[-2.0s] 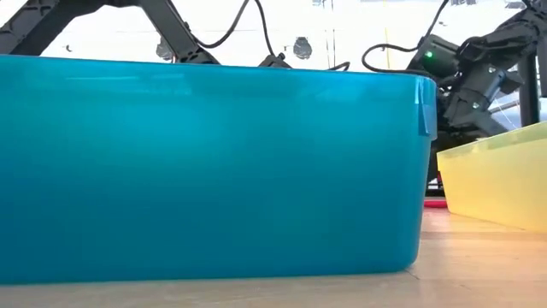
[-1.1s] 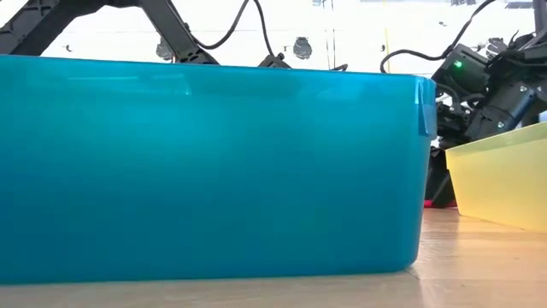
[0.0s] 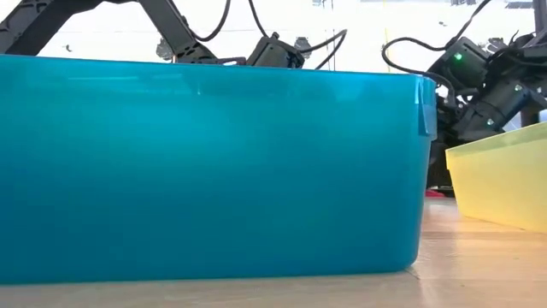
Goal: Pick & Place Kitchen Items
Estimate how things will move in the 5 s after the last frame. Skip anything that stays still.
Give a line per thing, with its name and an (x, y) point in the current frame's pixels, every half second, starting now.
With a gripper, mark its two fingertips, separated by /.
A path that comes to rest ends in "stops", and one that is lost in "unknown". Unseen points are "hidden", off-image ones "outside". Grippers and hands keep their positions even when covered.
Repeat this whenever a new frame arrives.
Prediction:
red utensil: (412, 194) (411, 193) (410, 192) hidden hidden hidden hidden (168, 70) hidden hidden hidden
left gripper: (308, 167)/(297, 167) (316, 174)/(305, 174) (332, 183)/(321, 183) (336, 188)/(329, 188) (334, 187)/(330, 187) (328, 177)/(325, 177) (273, 141)/(268, 141) (186, 90)/(179, 90) (9, 92)/(2, 92) outside outside
right gripper: (419, 196)/(415, 193) (417, 195)/(413, 192) (416, 195)/(411, 192) (412, 190)/(405, 187) (410, 186)/(399, 182) (405, 172)/(392, 169) (393, 147)/(382, 146) (378, 121)/(372, 121) stops

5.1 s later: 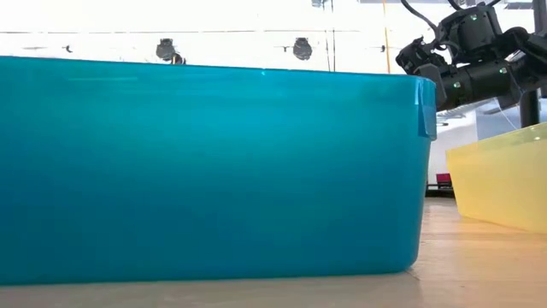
left gripper: outside outside outside outside (73, 84)/(47, 86) (109, 30)/(99, 33) (143, 9)/(123, 24) (153, 32)/(140, 44) (152, 51)/(150, 56) (152, 57)/(150, 62) (152, 62)/(150, 66)
right gripper: (376, 122)/(372, 122) (376, 121)/(372, 121) (376, 121)/(372, 121) (376, 121)/(372, 121) (363, 88)/(362, 86) (371, 65)/(371, 61) (392, 50)/(392, 45) (411, 48)/(412, 44) (418, 53)/(419, 48) stops

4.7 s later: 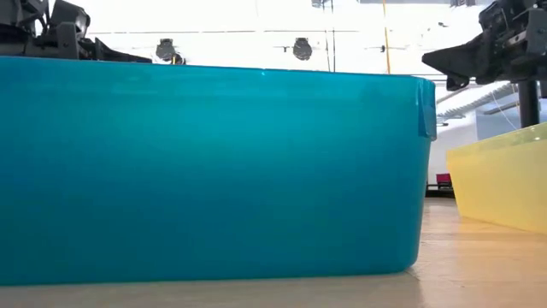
left gripper: (152, 60)/(150, 64) (151, 64)/(150, 68) (151, 65)/(150, 68) (151, 65)/(150, 68) (148, 73)/(146, 77) (139, 91)/(137, 94) (128, 104)/(126, 108) (120, 104)/(117, 108) (128, 87)/(126, 91) (130, 84)/(127, 87) (131, 82)/(128, 86)
right gripper: (422, 61)/(423, 56) (421, 51)/(422, 46) (421, 50)/(422, 44) (421, 50)/(422, 44) (421, 50)/(422, 44) (420, 54)/(422, 49) (419, 66)/(421, 61) (419, 74)/(421, 68) (416, 80)/(417, 76) stops

